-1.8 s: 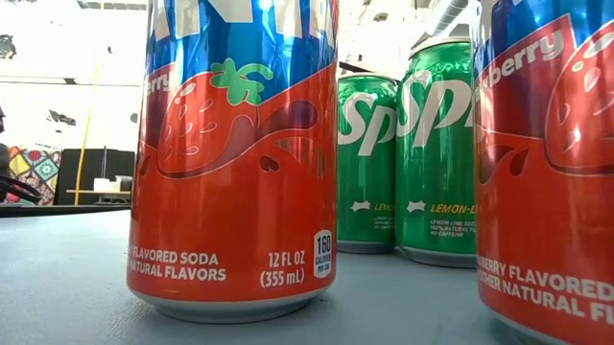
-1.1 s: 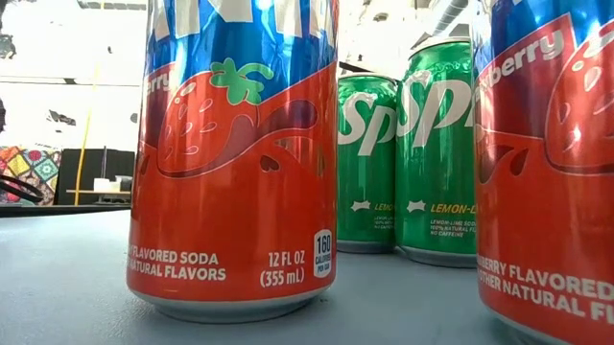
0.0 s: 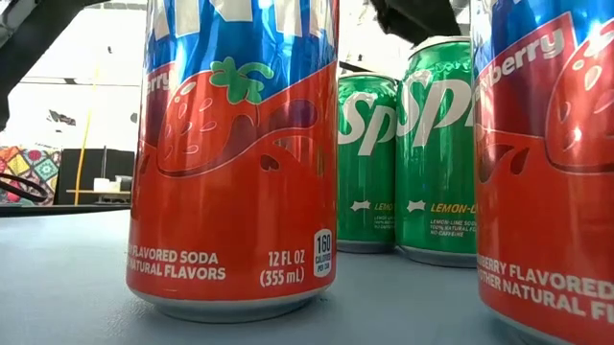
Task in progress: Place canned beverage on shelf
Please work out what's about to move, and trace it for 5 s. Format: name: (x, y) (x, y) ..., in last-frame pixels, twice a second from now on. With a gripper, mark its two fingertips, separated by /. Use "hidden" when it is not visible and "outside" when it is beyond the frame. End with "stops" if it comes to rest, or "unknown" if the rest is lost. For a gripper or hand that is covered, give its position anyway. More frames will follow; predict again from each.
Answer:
right gripper: outside outside outside outside outside (447, 41)/(476, 41) (439, 45)/(475, 45) (443, 41)/(477, 41) outside outside (408, 12)/(450, 15)

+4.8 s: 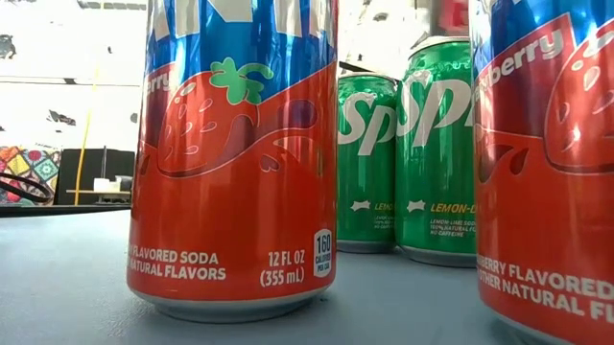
red soda can: (457, 13) (385, 43) hidden hidden hidden hidden hidden hidden hidden hidden hidden
right gripper: (435, 6)/(477, 6) (368, 22)/(409, 28) (337, 48)/(370, 54) (305, 75)/(331, 80) (305, 80)/(332, 85) (305, 85)/(334, 89) stops

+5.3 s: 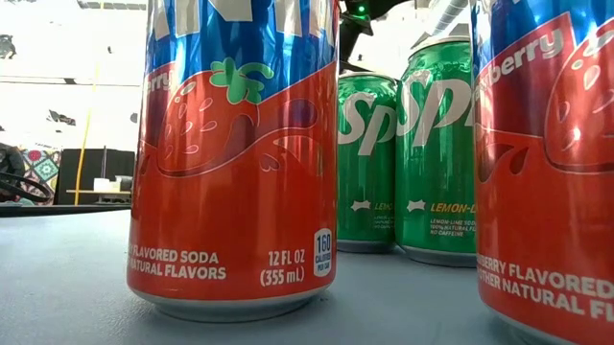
right gripper: (301, 88)/(334, 92) (312, 69)/(367, 69) outside outside outside outside outside outside outside outside outside

